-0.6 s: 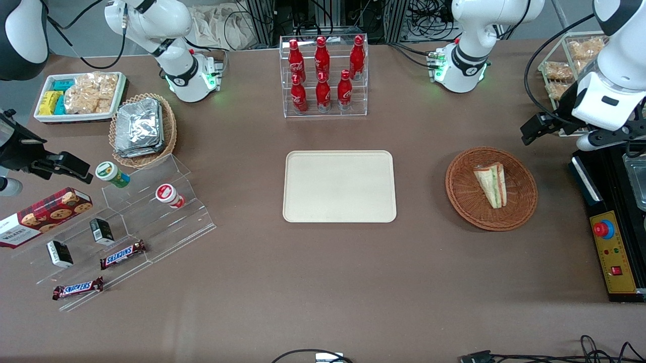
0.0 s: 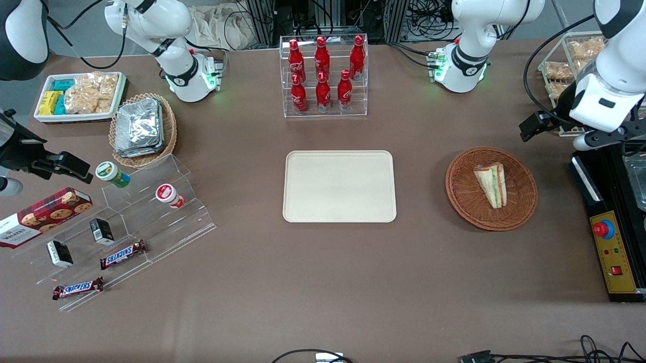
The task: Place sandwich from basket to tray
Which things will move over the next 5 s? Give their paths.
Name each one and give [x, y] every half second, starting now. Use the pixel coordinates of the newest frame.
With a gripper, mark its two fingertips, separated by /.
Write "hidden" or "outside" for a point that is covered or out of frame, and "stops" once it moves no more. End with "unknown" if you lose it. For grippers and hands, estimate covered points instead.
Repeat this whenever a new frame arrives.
wrapped triangular sandwich: [492, 185] [492, 185] [492, 185] [492, 185] [492, 185] [516, 168] [540, 152] [438, 167] [382, 176] [373, 192] [377, 195]
gripper: [524, 138]/[561, 128] [504, 157]/[533, 148] [481, 169]/[507, 161] [479, 171]/[505, 164] [485, 170]/[497, 167] [497, 163]/[503, 161] [538, 129]/[545, 127] [432, 135]/[441, 135] [376, 143]/[384, 144] [368, 169]/[374, 169] [370, 178]/[379, 178]

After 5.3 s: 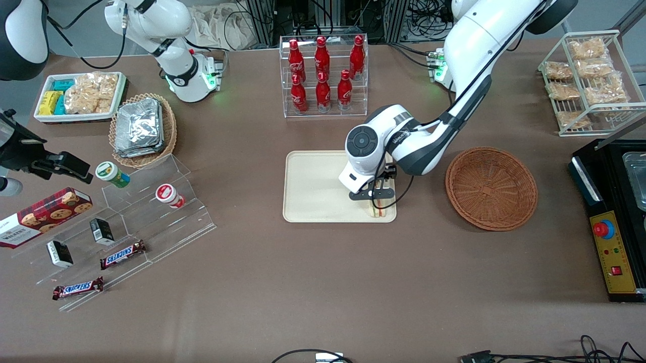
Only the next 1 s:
gripper: [364, 181]/[386, 179] [392, 171]/[424, 163] [492, 150]/[531, 141]

